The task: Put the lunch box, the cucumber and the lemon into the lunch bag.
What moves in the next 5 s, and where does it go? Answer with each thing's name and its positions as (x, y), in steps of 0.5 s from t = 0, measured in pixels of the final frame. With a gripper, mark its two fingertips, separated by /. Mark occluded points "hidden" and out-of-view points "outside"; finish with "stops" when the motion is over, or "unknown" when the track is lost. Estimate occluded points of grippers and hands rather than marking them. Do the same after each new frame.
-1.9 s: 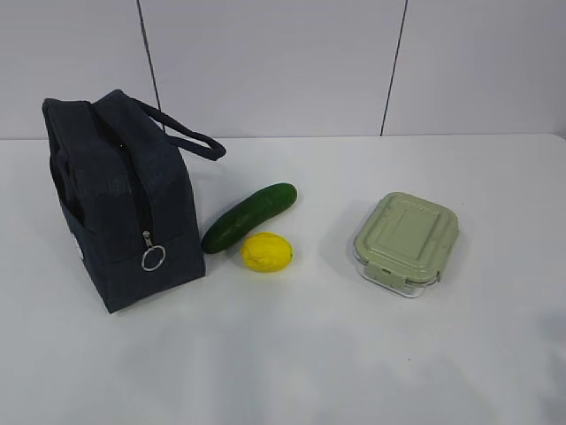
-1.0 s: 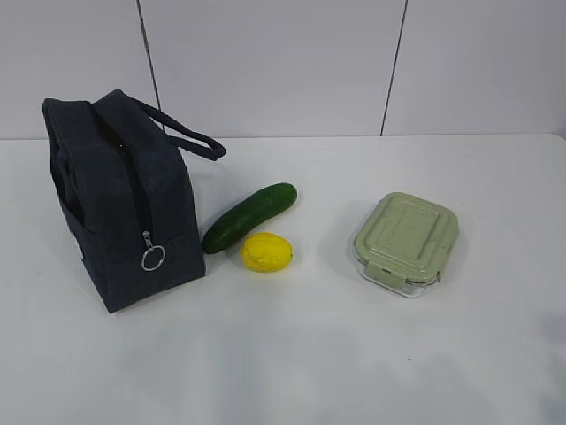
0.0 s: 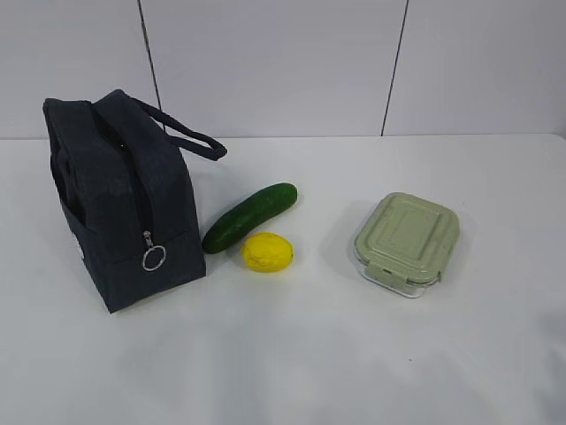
robot's right gripper: outside outside outside outside outside outside (533, 193)/outside (510, 203)/outside (484, 211)/(541, 241) (465, 214)/(518, 245) (466, 197)/(518, 228)

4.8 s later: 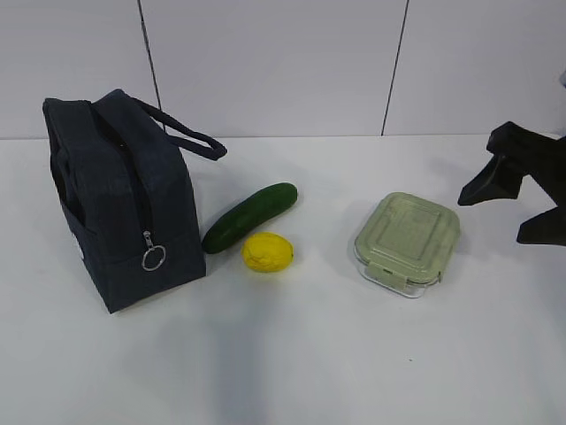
robot's right gripper: (466, 201)/(517, 232) (468, 194)/(520, 224) (464, 205)/(516, 233) (453, 228)/(503, 252) (448, 220)/(489, 248) (432, 217)/(467, 247) (434, 228)/(469, 259) (432, 224)/(463, 256) (438, 220)/(466, 251) (424, 240)/(449, 270) (431, 230)/(455, 259)

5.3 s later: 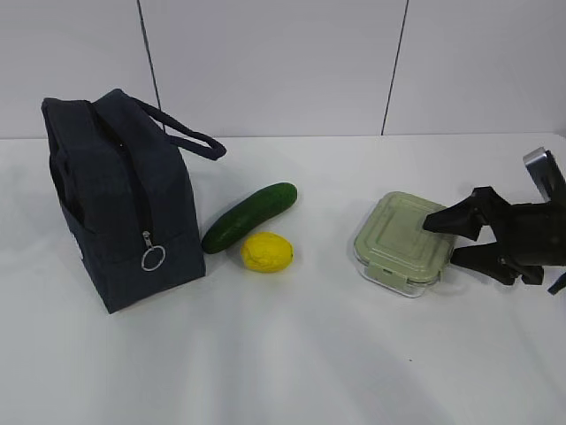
green-lidded lunch box: (407, 244) (407, 244) (407, 244) (406, 244) (405, 243) (401, 242) (397, 241) stops
robot's right gripper: (429, 225)/(454, 253) (421, 238)/(443, 267) (427, 234)/(447, 262) (428, 233)/(446, 258) (428, 233)/(446, 258) (428, 238)/(443, 260) (423, 234)/(438, 257) stops

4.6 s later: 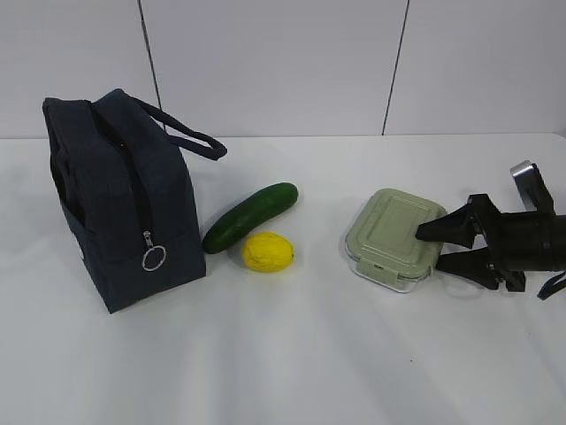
robot's right gripper: (422, 234)/(439, 259) (420, 228)/(437, 254) (421, 231)/(438, 256) (415, 230)/(434, 253) (416, 232)/(435, 255) (416, 232)/(434, 254) stops

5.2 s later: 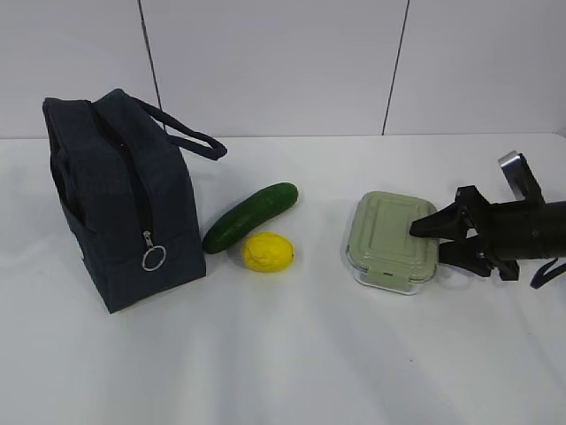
green-lidded lunch box: (393, 242) (393, 243) (393, 243) (391, 243) (385, 232) (382, 220) (382, 216) (383, 221) (387, 206) stops
robot's left gripper: outside outside outside outside outside outside outside outside (4, 150)/(32, 107) (46, 146)/(70, 109) (71, 140)/(72, 139)
robot's right gripper: (416, 230)/(431, 250) (415, 230)/(430, 250) (415, 230)/(429, 249) (414, 229)/(428, 249) (408, 225)/(420, 244) (404, 207)/(414, 225) (404, 205)/(414, 223) (405, 210)/(416, 230) (410, 188)/(421, 208) stops

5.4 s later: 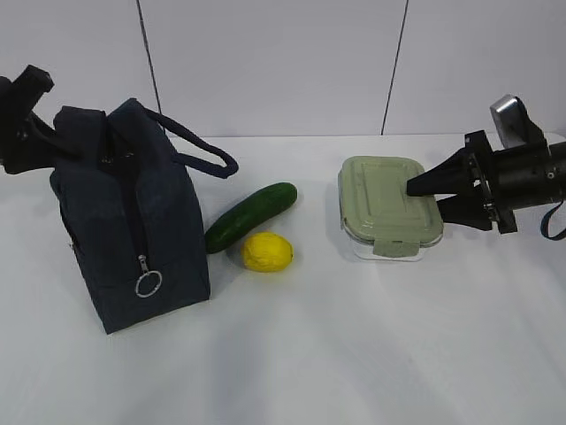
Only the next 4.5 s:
green-lidded lunch box: (390, 207) (410, 160) (354, 110) (289, 120) (218, 125) (168, 140) (147, 156) (134, 170) (121, 182) (117, 184)
navy lunch bag: (132, 215) (87, 236) (94, 239) (101, 242) (109, 238) (110, 236) (106, 233) (101, 228) (97, 225) (95, 223)
robot's left gripper: (81, 155)/(81, 155) (43, 158)/(44, 158) (47, 157)/(47, 157) (65, 159)/(65, 159) (76, 160)/(76, 160) (74, 155)/(74, 155) (76, 149)/(76, 149) (78, 141)/(78, 141) (83, 136)/(83, 136) (86, 132)/(86, 132)
robot's right gripper: (411, 191)/(424, 211) (430, 145)/(445, 166) (383, 73)/(402, 96) (311, 87)/(335, 111) (250, 84)/(277, 107) (180, 106)/(212, 124) (183, 126)/(214, 137) (134, 156)/(168, 164) (121, 157)/(155, 167) (118, 158)/(153, 168)

